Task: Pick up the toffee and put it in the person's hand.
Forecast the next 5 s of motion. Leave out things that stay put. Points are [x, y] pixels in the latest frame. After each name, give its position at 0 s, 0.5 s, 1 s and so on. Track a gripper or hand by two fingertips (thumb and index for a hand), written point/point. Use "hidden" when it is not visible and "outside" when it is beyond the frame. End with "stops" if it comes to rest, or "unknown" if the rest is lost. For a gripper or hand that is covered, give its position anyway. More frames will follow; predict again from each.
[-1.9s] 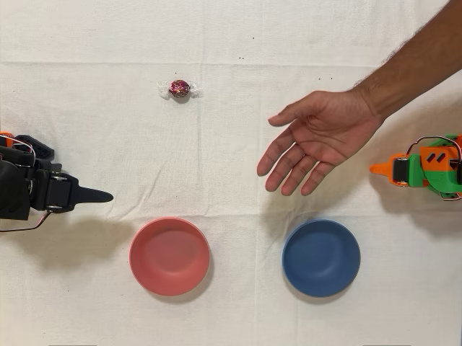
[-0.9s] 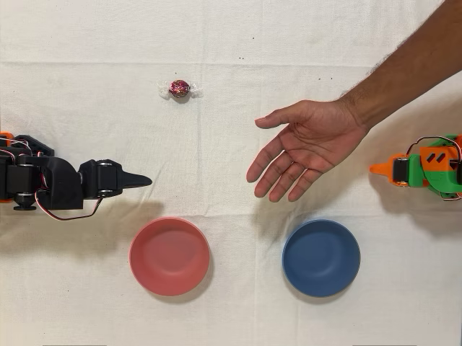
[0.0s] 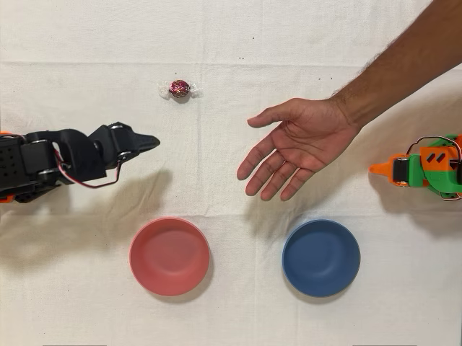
red wrapped toffee: [180, 89] [180, 89] [180, 89] [180, 89] [180, 89] [180, 89] [179, 89] [179, 84] [180, 79] stops
person's hand: [249, 123]/[240, 177] [253, 126]/[241, 174] [251, 121]/[240, 170] [249, 117]/[239, 165] [248, 115]/[240, 163] [247, 114]/[239, 162] [247, 117]/[239, 165] [246, 118]/[238, 165] [244, 117]/[236, 164] [244, 115]/[235, 162] [243, 113]/[234, 161]
gripper: [158, 144]/[158, 144] [166, 124]/[170, 122] [170, 102]/[177, 95] [176, 93]/[187, 81] [177, 90]/[190, 76] [178, 100]/[190, 87] [178, 100]/[191, 86] [181, 90]/[193, 75] [180, 86]/[191, 72] [175, 80]/[184, 67] [174, 80]/[182, 69]

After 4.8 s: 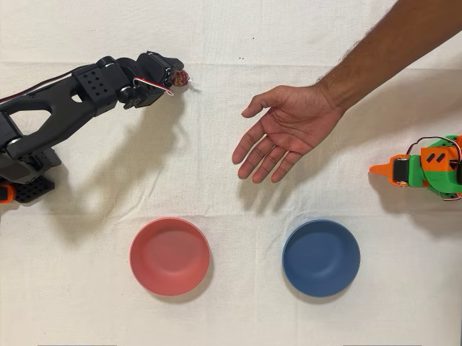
red wrapped toffee: [179, 78] [184, 79] [187, 81] [188, 85] [189, 88] [190, 88] stops
person's hand: [243, 114]/[235, 161] [242, 113]/[233, 160] [241, 112]/[232, 160] [241, 112]/[232, 159] [241, 112]/[232, 159] [242, 112]/[233, 159] [242, 111]/[234, 157] [242, 111]/[233, 156] [241, 110]/[232, 155] [240, 110]/[231, 154] [238, 108]/[229, 154]
gripper: [173, 82]/[182, 68] [177, 79]/[182, 71] [178, 80]/[183, 73] [180, 83]/[180, 82] [179, 84]/[179, 84] [182, 89]/[182, 89] [179, 93]/[185, 85] [185, 91]/[196, 75] [188, 94]/[200, 78] [191, 98]/[204, 81] [191, 98]/[199, 87]

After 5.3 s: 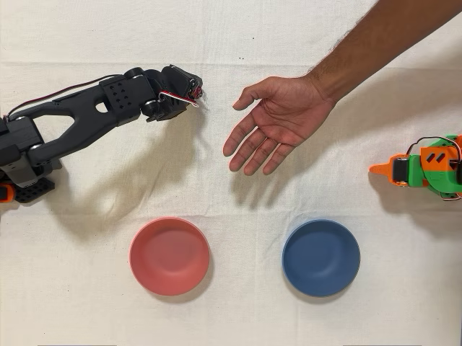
red wrapped toffee: [194, 91] [199, 89] [204, 107] [221, 120] [244, 123] [250, 121] [249, 121] [296, 103] [369, 78] hidden hidden
person's hand: [235, 107]/[225, 154] [235, 110]/[225, 156] [232, 109]/[223, 156] [227, 109]/[217, 158] [226, 103]/[212, 158] [221, 97]/[208, 155] [219, 97]/[208, 153] [268, 88]/[264, 123] [344, 74]/[345, 84] outside outside
gripper: [195, 96]/[200, 88] [201, 92]/[205, 85] [206, 104]/[211, 97] [224, 123]/[229, 117] [249, 126]/[254, 120] [254, 125]/[259, 119] [254, 126]/[263, 116] [239, 141]/[252, 127] [200, 187]/[202, 186] [155, 211]/[155, 211] [142, 198]/[142, 198]

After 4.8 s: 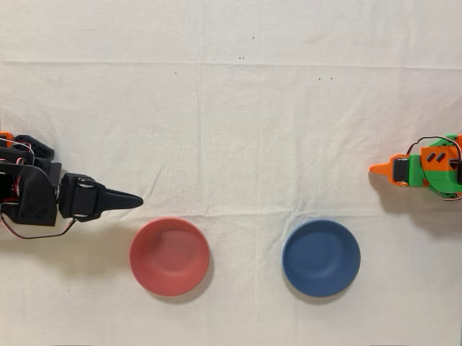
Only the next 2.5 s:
gripper: [145, 202]/[145, 202] [140, 194]/[140, 194] [138, 188]/[138, 188] [136, 183]/[136, 183] [133, 181]/[133, 181] [129, 176]/[129, 176]

